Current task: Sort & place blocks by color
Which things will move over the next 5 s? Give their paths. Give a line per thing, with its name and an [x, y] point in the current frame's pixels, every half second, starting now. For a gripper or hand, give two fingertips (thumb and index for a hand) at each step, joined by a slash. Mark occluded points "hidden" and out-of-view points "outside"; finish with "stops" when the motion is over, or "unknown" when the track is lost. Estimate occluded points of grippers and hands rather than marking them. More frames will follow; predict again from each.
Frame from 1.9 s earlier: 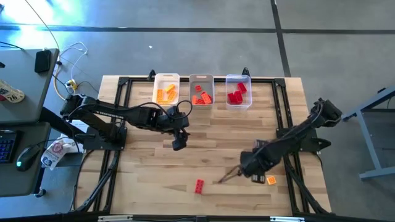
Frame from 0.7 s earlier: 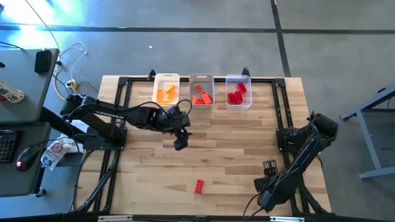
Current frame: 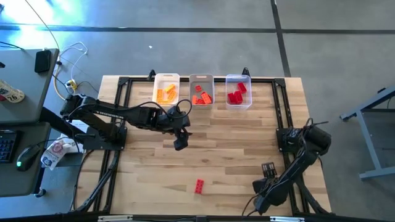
small yellow block: hidden hidden [238, 160] [233, 155] [225, 147] [217, 138] [213, 133] [211, 130] [209, 128] [208, 127] [207, 124]
robot's left gripper: [190, 126]/[192, 133] [191, 126]/[192, 133] [197, 124]/[198, 132] [202, 130]/[201, 138] [205, 128]/[204, 137] [206, 128]/[204, 136] [210, 127]/[208, 135] [211, 123]/[209, 132] [212, 122]/[210, 131] [211, 124]/[211, 130] [210, 121]/[209, 127]
robot's right gripper: [274, 184]/[272, 175] [271, 185]/[271, 181] [244, 170]/[246, 166] [230, 153]/[232, 149] [219, 148]/[220, 143] [211, 146]/[212, 142] [209, 136]/[210, 132] [207, 132]/[208, 128] [206, 130]/[207, 126] [207, 131]/[207, 127] [206, 129]/[208, 121]

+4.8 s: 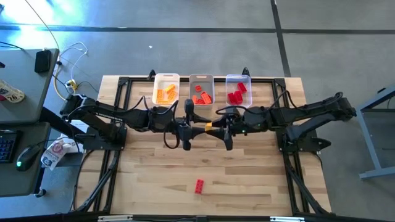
small yellow block: [208, 126] [205, 121] [193, 99] hidden hidden hidden hidden hidden hidden hidden hidden
robot's left gripper: [211, 124]/[210, 129] [206, 116]/[206, 121] [191, 96]/[191, 100] [177, 84]/[179, 89] [170, 85]/[172, 89] [165, 85]/[169, 90] [166, 92]/[172, 98] [170, 97]/[175, 103] [172, 103]/[176, 109] stops
robot's right gripper: [206, 131]/[207, 125] [206, 129]/[208, 121] [209, 135]/[211, 126] [207, 142]/[208, 132] [201, 155]/[200, 145] [201, 167]/[197, 158] [203, 173]/[197, 165] [202, 177]/[195, 169] [202, 188]/[194, 181] stops

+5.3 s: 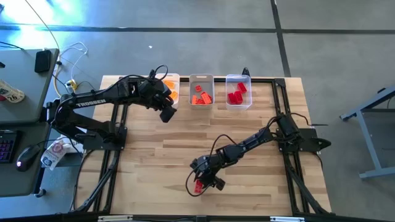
long red block: [199, 186] [198, 186] [196, 182] [195, 157] [205, 123] [230, 94] [233, 96] [236, 98] stops
robot's left gripper: [172, 104]/[176, 110] [172, 104]/[176, 110] [172, 104]/[176, 110] [172, 103]/[175, 111] [173, 104]/[176, 111] [174, 107]/[176, 115] [174, 108]/[176, 116] [180, 116]/[181, 124] [180, 119]/[181, 127] [170, 117]/[171, 125] [163, 119]/[163, 127]
robot's right gripper: [202, 188]/[195, 182] [203, 188]/[196, 182] [200, 185]/[197, 181] [196, 164]/[195, 160] [204, 128]/[206, 123] [228, 99]/[231, 96] [238, 95]/[242, 93] [238, 95]/[243, 93] [237, 95]/[244, 91] [230, 96]/[236, 92] [229, 104]/[234, 97]

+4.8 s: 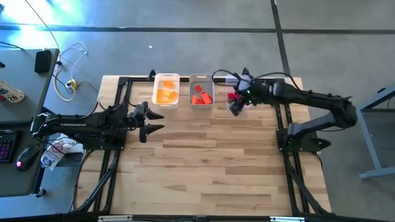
human hand: outside outside outside outside outside outside outside outside [6, 220]/[14, 211] [10, 185]/[20, 174] [12, 164]/[25, 150]
robot's left gripper: [165, 118]/[165, 126] [161, 120]/[160, 128] [159, 119]/[158, 127] [158, 119]/[158, 128] [159, 123]/[157, 132] [159, 118]/[159, 128] [158, 115]/[159, 124] stops
robot's right gripper: [229, 100]/[234, 94] [233, 114]/[238, 108] [238, 123]/[241, 116] [243, 128]/[244, 120] [244, 128]/[244, 121] [248, 117]/[251, 110] [252, 114]/[255, 107] stops

